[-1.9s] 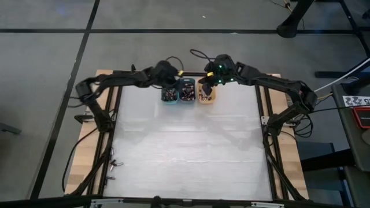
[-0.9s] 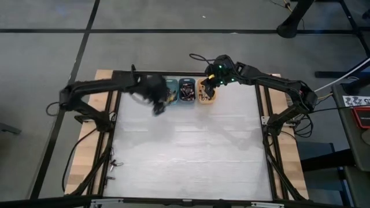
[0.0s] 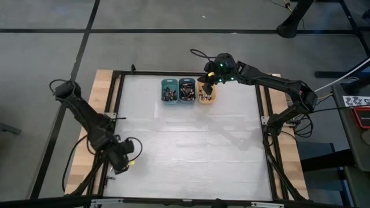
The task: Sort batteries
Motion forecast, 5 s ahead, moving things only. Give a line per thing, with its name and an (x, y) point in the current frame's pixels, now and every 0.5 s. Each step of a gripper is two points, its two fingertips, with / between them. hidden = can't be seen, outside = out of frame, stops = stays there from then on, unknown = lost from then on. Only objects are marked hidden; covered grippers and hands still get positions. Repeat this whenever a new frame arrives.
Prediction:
silver battery: hidden hidden hidden hidden hidden hidden hidden (167, 88) (178, 87) (180, 88) (185, 88)
robot's left gripper: (124, 155)/(125, 162) (119, 158)/(120, 166) (121, 159)/(122, 166) (121, 158)/(122, 163) (122, 163)/(122, 163) (132, 158)/(133, 158) (153, 128)/(153, 129) (166, 88)/(166, 88) (178, 86)/(178, 86) (178, 87)/(178, 87) (185, 89)/(185, 89)
robot's right gripper: (198, 80)/(198, 80) (198, 80)/(198, 80) (198, 80)/(198, 80) (198, 80)/(198, 80) (198, 80)/(198, 80) (198, 80)/(198, 80) (197, 83)/(197, 83) (186, 95)/(185, 93) (187, 101)/(184, 95) (186, 100)/(182, 93) (184, 99)/(182, 92)

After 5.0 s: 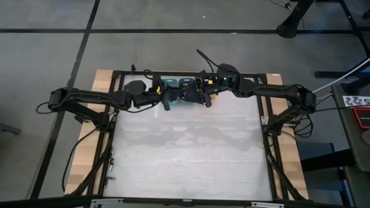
silver battery: (185, 88) (186, 88) (186, 88) (185, 87) hidden hidden hidden (204, 94) stops
robot's left gripper: (185, 89)/(185, 89) (185, 89)/(185, 89) (185, 89)/(185, 90) (180, 85)/(183, 91) (161, 88)/(165, 93) (158, 88)/(163, 93) (158, 89)/(163, 94) (149, 116)/(152, 123) (124, 143)/(127, 152) (111, 147)/(113, 156) (111, 148)/(111, 157)
robot's right gripper: (184, 99)/(182, 92) (184, 96)/(183, 93) (183, 95)/(183, 94) (184, 91)/(184, 91) (200, 77)/(200, 77) (206, 88)/(207, 88) (205, 92)/(208, 91) (199, 86)/(202, 84) (188, 84)/(190, 81) (187, 85)/(189, 81) (186, 89)/(188, 85)

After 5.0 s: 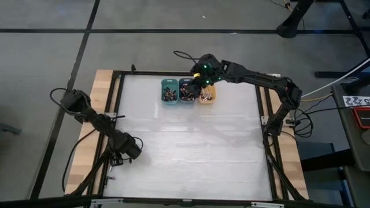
robot's left gripper: (111, 148)/(111, 157) (113, 149)/(114, 158) (115, 146)/(117, 155) (117, 140)/(118, 149) (118, 138)/(118, 145) (116, 139)/(115, 146) (119, 140)/(118, 144) (123, 140)/(123, 141) (130, 141)/(130, 141) (142, 149)/(147, 152) (149, 150)/(155, 152)
robot's right gripper: (186, 89)/(188, 85) (185, 90)/(188, 86) (185, 90)/(187, 86) (185, 91)/(187, 87) (185, 92)/(187, 89) (185, 92)/(188, 89) (186, 91)/(188, 88) (186, 91)/(188, 88) (185, 92)/(187, 89) (187, 99)/(188, 94) (188, 99)/(189, 95)

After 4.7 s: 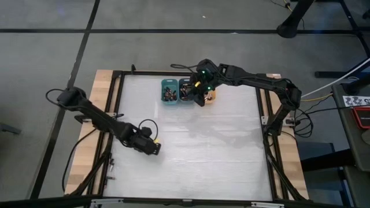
gray battery: hidden hidden hidden hidden (173, 115) (174, 98) (174, 95) (173, 93) (169, 88) hidden hidden
robot's left gripper: (148, 149)/(154, 151) (149, 150)/(156, 152) (152, 148)/(154, 149) (162, 140)/(162, 140) (172, 113)/(173, 113) (174, 103)/(174, 104) (172, 97)/(173, 98) (172, 93)/(172, 93) (170, 88)/(171, 91) (159, 99)/(163, 106) (155, 103)/(160, 109)
robot's right gripper: (188, 99)/(189, 94) (190, 101)/(190, 96) (191, 101)/(191, 96) (190, 105)/(189, 100) (179, 108)/(176, 104) (169, 103)/(167, 97) (168, 99)/(167, 94) (167, 94)/(167, 91) (168, 90)/(167, 90) (184, 74)/(184, 73) (200, 85)/(201, 84)

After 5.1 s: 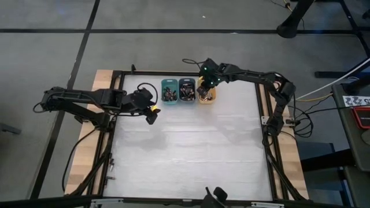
robot's left gripper: (155, 103)/(160, 109) (155, 107)/(160, 114) (135, 133)/(139, 140) (123, 160)/(127, 168) (111, 168)/(117, 175) (111, 168)/(117, 174) (112, 169)/(117, 176) (114, 170)/(117, 175) (115, 170)/(118, 174) (116, 171)/(118, 173) (121, 169)/(122, 170)
robot's right gripper: (201, 87)/(201, 86) (201, 91)/(204, 88) (200, 86)/(203, 82) (199, 84)/(202, 80) (198, 83)/(201, 79) stops

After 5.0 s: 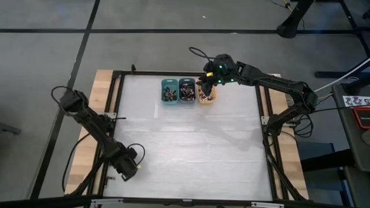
pink and silver battery: hidden hidden (166, 116) (171, 109) (174, 109) (176, 109) (176, 109) (176, 109) hidden hidden hidden
robot's left gripper: (121, 170)/(121, 170) (142, 155)/(143, 156) (166, 123)/(166, 123) (172, 110)/(172, 110) (179, 112)/(179, 112) (179, 112)/(179, 112) (179, 112)/(179, 113) (179, 112)/(179, 113) (179, 112)/(179, 113) (176, 111)/(178, 116) (161, 113)/(165, 117)
robot's right gripper: (196, 83)/(199, 79) (192, 86)/(193, 82) (180, 103)/(180, 98) (179, 105)/(178, 97) (178, 107)/(176, 99) (177, 110)/(175, 102) (173, 113)/(171, 105) (172, 111)/(171, 107) (172, 109)/(172, 108) (172, 109)/(172, 108) (195, 83)/(195, 83)

